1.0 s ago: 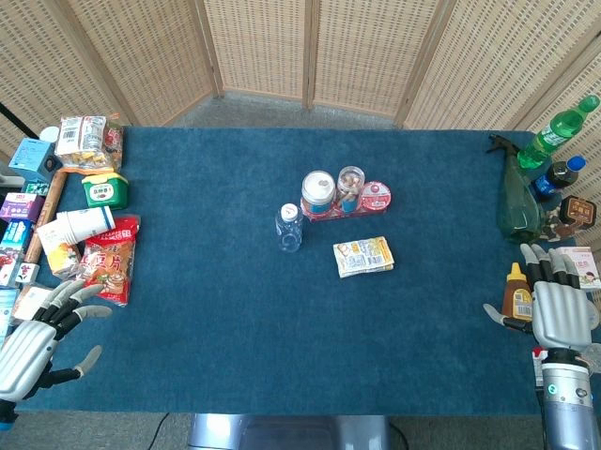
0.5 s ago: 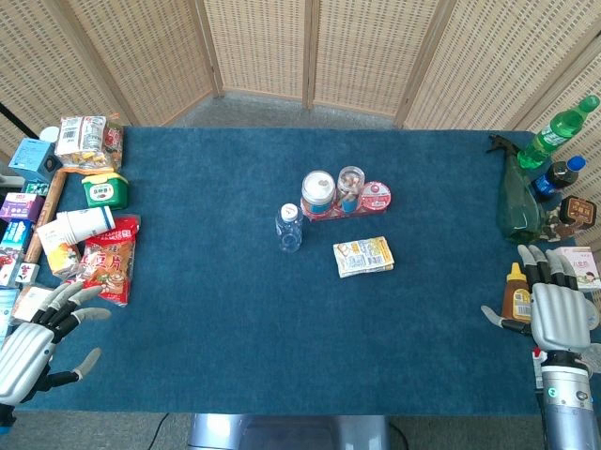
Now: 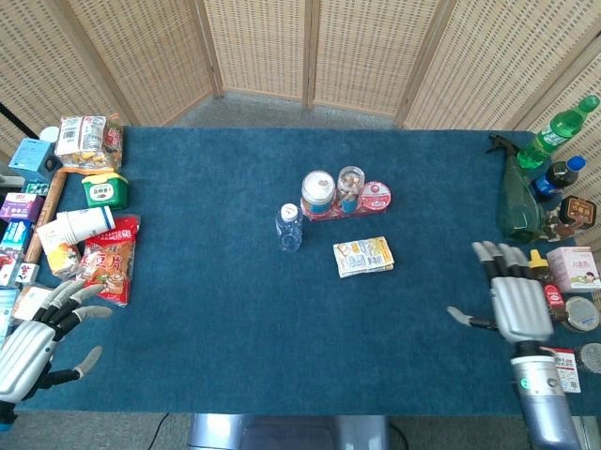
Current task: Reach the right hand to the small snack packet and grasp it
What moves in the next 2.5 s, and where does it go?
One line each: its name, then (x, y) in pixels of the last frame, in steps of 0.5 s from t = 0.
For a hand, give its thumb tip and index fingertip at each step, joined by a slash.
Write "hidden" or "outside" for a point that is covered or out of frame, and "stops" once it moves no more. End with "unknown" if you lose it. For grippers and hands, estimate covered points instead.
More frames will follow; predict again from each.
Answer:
small white and yellow snack packet: (363, 257) (363, 257) (363, 257) (364, 259) (369, 267) (378, 267)
left robot hand: (100, 349)/(111, 312) (94, 349)/(103, 314) (87, 350)/(97, 314) (81, 350)/(91, 313) (83, 349)/(92, 313) (92, 348)/(101, 312)
right robot hand: (449, 309)/(475, 244) (380, 303)/(388, 240) (352, 296)/(349, 236) (360, 288)/(353, 236) (373, 286)/(362, 243) (381, 286)/(374, 242)

